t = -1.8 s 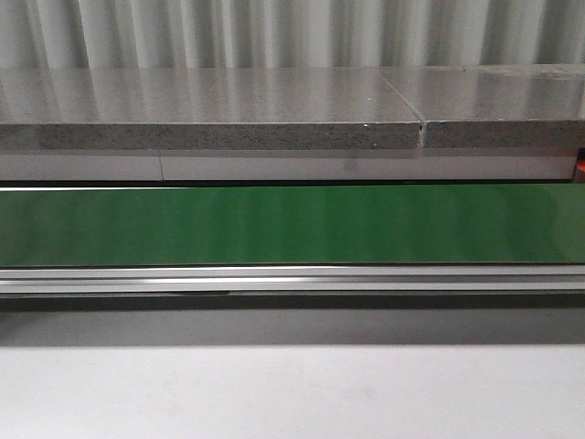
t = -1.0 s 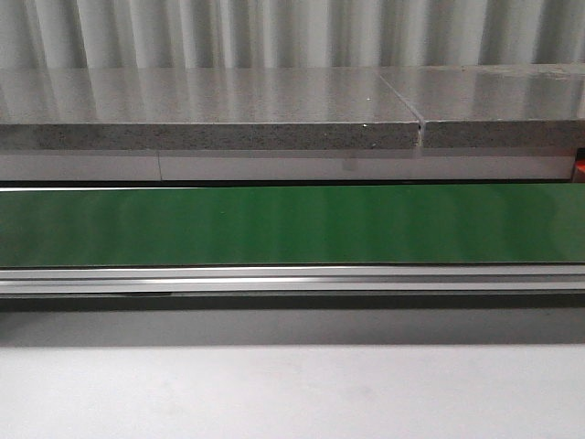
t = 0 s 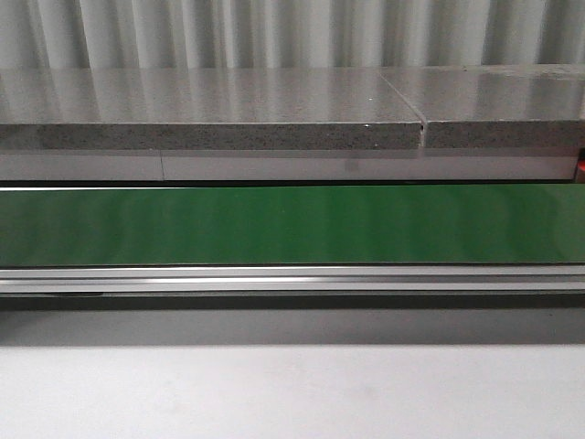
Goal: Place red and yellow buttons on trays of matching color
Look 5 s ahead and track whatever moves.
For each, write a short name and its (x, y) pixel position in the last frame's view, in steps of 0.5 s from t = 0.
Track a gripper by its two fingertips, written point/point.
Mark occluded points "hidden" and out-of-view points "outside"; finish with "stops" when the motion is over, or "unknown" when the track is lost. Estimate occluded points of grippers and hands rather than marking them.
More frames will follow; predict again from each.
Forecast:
yellow push button: hidden hidden (7, 193) (33, 192) (66, 191) (99, 191) (131, 191) (161, 191) (194, 190) (229, 189) (261, 189)

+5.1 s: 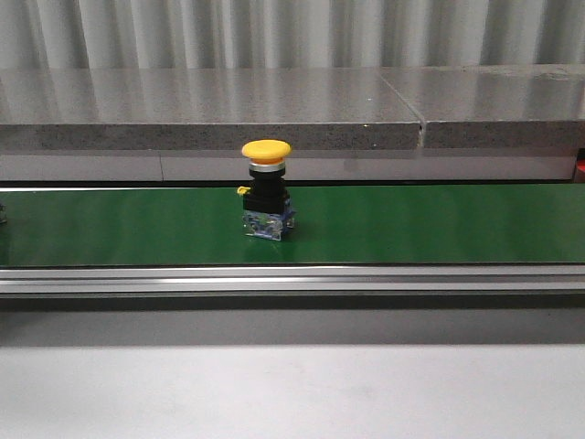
yellow push button: (267, 189) (303, 189) (335, 188) (366, 188) (398, 187) (432, 187) (466, 187) (492, 158) hidden hidden hidden
red push button: (0, 187) (10, 187) (30, 186) (59, 186) (90, 185) (121, 185) (154, 184) (186, 184) (215, 184) (248, 184) (278, 183)
robot's right gripper: outside outside outside outside outside (495, 115)/(557, 112) (465, 163)/(516, 153) (481, 148)/(514, 142) outside outside outside

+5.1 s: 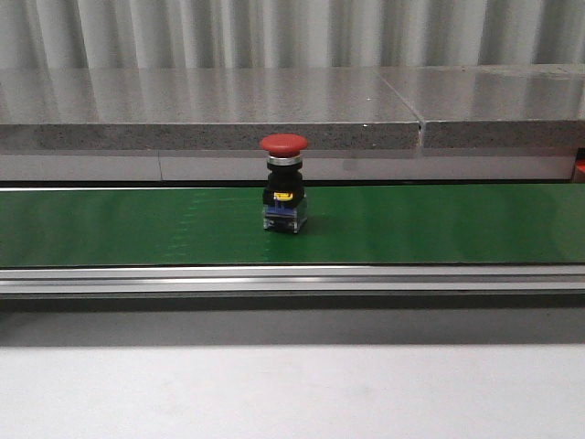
red push button: (284, 183) (317, 183) (349, 182) (382, 182) (415, 182) (449, 181) (481, 180) (524, 152) hidden hidden hidden
robot's right gripper: outside outside outside outside outside (539, 126)/outside (471, 149)/(534, 151) (488, 159)/(522, 158) outside outside outside

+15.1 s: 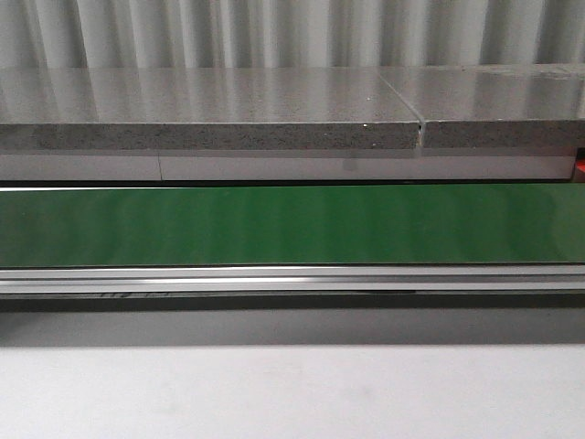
red push button: hidden (0, 199) (8, 198) (40, 198) (73, 197) (107, 197) (142, 197) (178, 196) (212, 196) (247, 195) (281, 195)
yellow push button: hidden hidden hidden hidden hidden hidden hidden hidden (4, 189) (24, 188) (44, 188)

